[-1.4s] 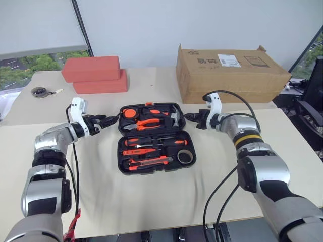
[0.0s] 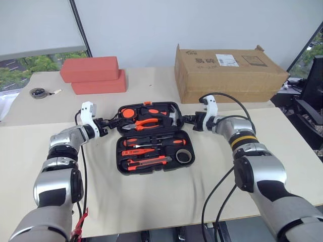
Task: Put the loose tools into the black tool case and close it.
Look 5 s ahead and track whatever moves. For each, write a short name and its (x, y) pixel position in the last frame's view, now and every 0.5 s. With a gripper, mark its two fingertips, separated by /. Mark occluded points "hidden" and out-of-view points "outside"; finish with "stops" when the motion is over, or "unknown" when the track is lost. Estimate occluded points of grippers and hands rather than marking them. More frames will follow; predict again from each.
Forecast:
black tool case: (153, 138) (152, 136) (151, 133) (153, 135) (157, 144) (158, 142) (153, 129) (155, 131) stops
left gripper: (125, 119)/(122, 123) (122, 118)/(120, 121) (118, 116)/(117, 119) (115, 120)/(116, 126) (107, 120)/(116, 131) (107, 98)/(123, 115) (151, 108)/(162, 126) (153, 113)/(164, 130) stops
right gripper: (180, 118)/(181, 120) (179, 116)/(181, 119) (181, 115)/(182, 117) (189, 118)/(188, 123) (190, 137)/(188, 148) (185, 156)/(182, 171) (190, 134)/(181, 143) (174, 142)/(165, 150) (169, 145)/(166, 148) stops

